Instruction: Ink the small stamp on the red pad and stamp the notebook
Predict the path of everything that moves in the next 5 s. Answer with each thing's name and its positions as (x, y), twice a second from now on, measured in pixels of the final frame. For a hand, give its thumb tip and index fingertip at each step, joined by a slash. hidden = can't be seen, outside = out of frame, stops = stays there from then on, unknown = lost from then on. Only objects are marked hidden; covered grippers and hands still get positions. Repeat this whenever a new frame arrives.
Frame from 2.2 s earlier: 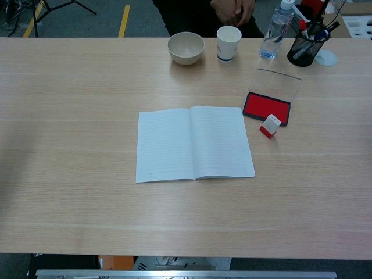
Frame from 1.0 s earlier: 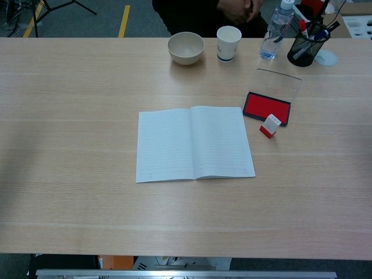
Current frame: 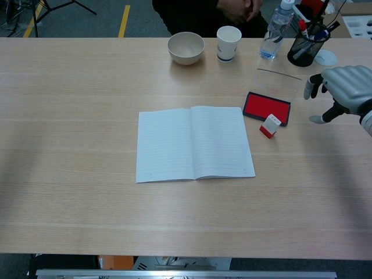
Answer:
small white and red stamp: (270, 126) (270, 126) (270, 126) (270, 126) (269, 125) (268, 125) (270, 124) (270, 123) (269, 122) (270, 119) (281, 103)
grey robot hand: (310, 119)/(306, 98) (292, 129)/(285, 111) (283, 129)/(278, 112) (276, 128)/(273, 111) (277, 127)/(275, 111) (275, 127)/(271, 112) (274, 125)/(271, 112) (273, 125)/(270, 113) (272, 124)/(269, 113) (273, 122)/(270, 110) (285, 106)/(282, 94)

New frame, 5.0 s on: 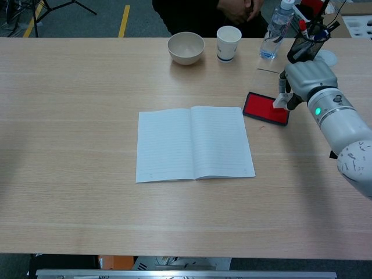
small white and red stamp: (281, 103) (278, 103) (276, 105) (278, 105) (279, 105) (266, 100) (241, 100) (233, 108) (228, 110) stops
grey robot hand: (285, 106)/(282, 94) (280, 106)/(278, 95) (278, 109)/(276, 96) (280, 109)/(277, 97) (280, 109)/(278, 97) (268, 103)/(266, 91) (243, 103)/(240, 91) (236, 111)/(232, 99) (231, 113)/(227, 101) stops

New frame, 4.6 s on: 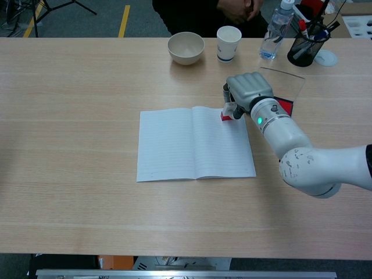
small white and red stamp: (229, 112) (230, 112) (230, 112) (229, 101) (245, 103) (267, 108) (268, 116) (271, 123) (272, 126) stops
grey robot hand: (231, 114)/(227, 102) (231, 115)/(228, 103) (231, 115)/(228, 103) (231, 105)/(227, 91) (247, 107)/(244, 94) (270, 112)/(266, 99) (270, 119)/(267, 107) (273, 126)/(269, 114) stops

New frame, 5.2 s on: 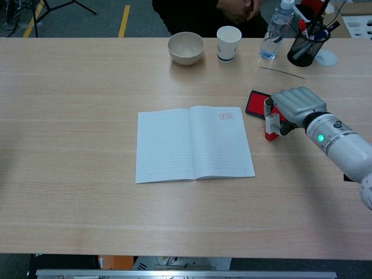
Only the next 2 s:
grey robot hand: (274, 128)/(267, 116) (277, 129)/(270, 118) (280, 128)/(274, 118) (292, 121)/(281, 97) (330, 89)/(324, 67)

